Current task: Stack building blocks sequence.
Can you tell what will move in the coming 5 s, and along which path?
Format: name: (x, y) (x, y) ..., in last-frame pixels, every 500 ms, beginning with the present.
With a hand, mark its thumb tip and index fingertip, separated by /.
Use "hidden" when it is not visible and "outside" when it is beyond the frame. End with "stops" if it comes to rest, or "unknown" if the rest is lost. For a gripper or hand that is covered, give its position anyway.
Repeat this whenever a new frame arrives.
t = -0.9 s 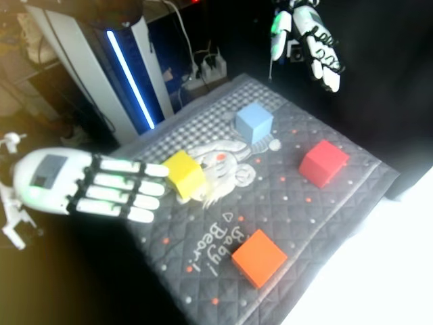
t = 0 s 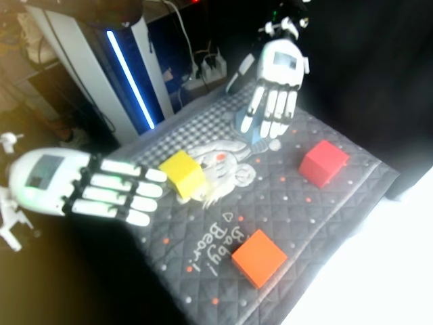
light blue cube: (254, 123) (266, 113) (278, 103) (309, 107) (334, 125) (335, 142) (336, 146) (336, 147) stops
left robot hand: (110, 175)/(166, 177) (110, 175)/(166, 179) (110, 176)/(166, 181) (111, 176)/(166, 182) (112, 176)/(167, 183) (112, 176)/(168, 183) (113, 176)/(168, 183) (112, 177)/(168, 183) (113, 176)/(169, 181) (114, 172)/(170, 175) (128, 151)/(180, 141)
right robot hand: (228, 93)/(244, 132) (243, 87)/(257, 121) (258, 81)/(271, 111) (288, 93)/(310, 118) (310, 116)/(341, 139) (312, 133)/(340, 156) (312, 138)/(342, 163) (312, 140)/(350, 170) (307, 140)/(357, 175) (294, 117)/(365, 146) (250, 67)/(314, 72)

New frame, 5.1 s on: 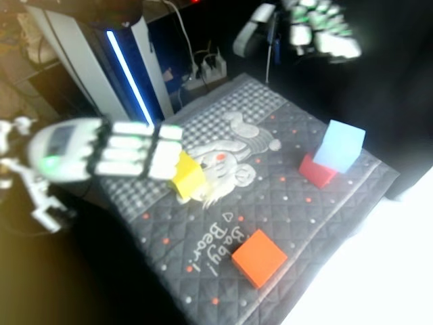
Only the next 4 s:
yellow cube: (183, 174) (183, 174) hidden hidden (235, 219) (264, 239) (267, 245) (265, 255) (262, 263)
left robot hand: (132, 146)/(183, 133) (161, 154)/(210, 137) (166, 163)/(212, 158) (182, 179)/(233, 179) (207, 200)/(266, 201) (242, 225)/(307, 238) (248, 232)/(308, 258) (248, 230)/(320, 250) (247, 227)/(332, 237)
right robot hand: (239, 56)/(300, 54) (246, 64)/(301, 63) (249, 71)/(304, 67) (251, 75)/(305, 73) (252, 77)/(303, 79) (252, 79)/(302, 84) (250, 79)/(298, 85) (250, 80)/(298, 86) (251, 81)/(298, 88)

